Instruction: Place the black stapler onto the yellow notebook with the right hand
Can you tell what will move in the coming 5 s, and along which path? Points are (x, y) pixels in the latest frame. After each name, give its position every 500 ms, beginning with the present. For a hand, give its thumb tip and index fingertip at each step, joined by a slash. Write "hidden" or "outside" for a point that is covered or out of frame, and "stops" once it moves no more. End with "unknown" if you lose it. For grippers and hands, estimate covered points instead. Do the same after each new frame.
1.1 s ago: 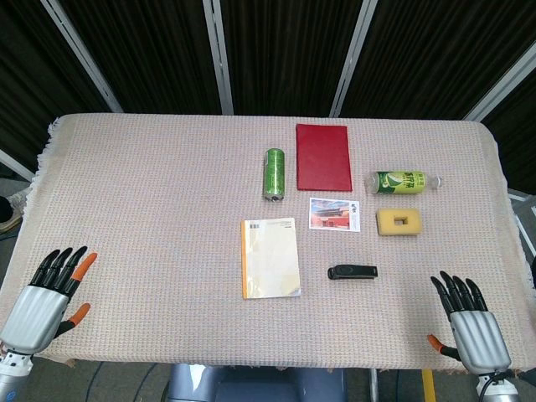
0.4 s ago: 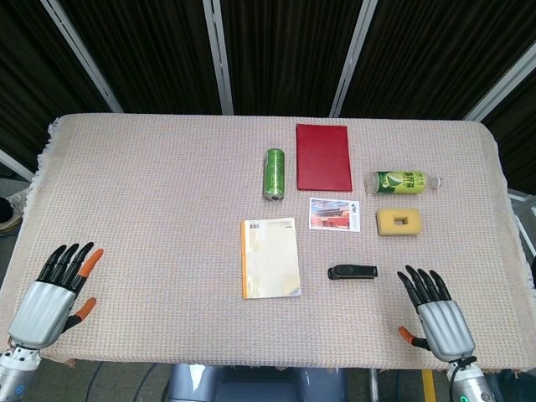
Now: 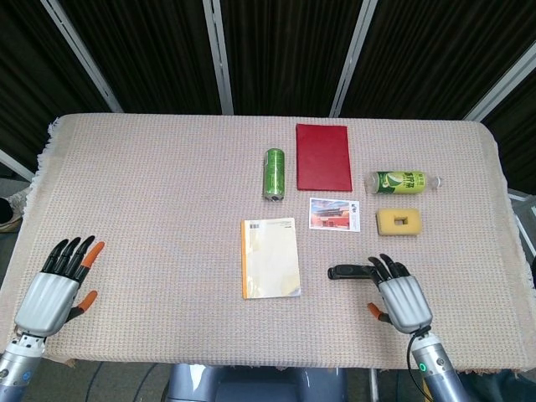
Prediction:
black stapler: (353, 272) (353, 272) (353, 272) (351, 271) (342, 267) (317, 268) (285, 270) (260, 271) (265, 269) (271, 266) (275, 267)
left robot hand: (95, 292)/(102, 243) (94, 286)/(101, 237) (99, 286)/(107, 237) (101, 287)/(110, 239) (100, 286)/(109, 238) (98, 284)/(105, 235) (93, 281)/(98, 231) (87, 277)/(91, 227) (88, 278)/(93, 229) stops
right robot hand: (369, 305)/(368, 267) (357, 288)/(350, 254) (353, 282)/(347, 254) (350, 277)/(348, 258) (340, 274)/(338, 255) (315, 274)/(311, 255) (283, 277)/(277, 256) (257, 277)/(250, 257) (261, 275)/(255, 255) (270, 273)/(260, 250) (281, 277)/(263, 238)

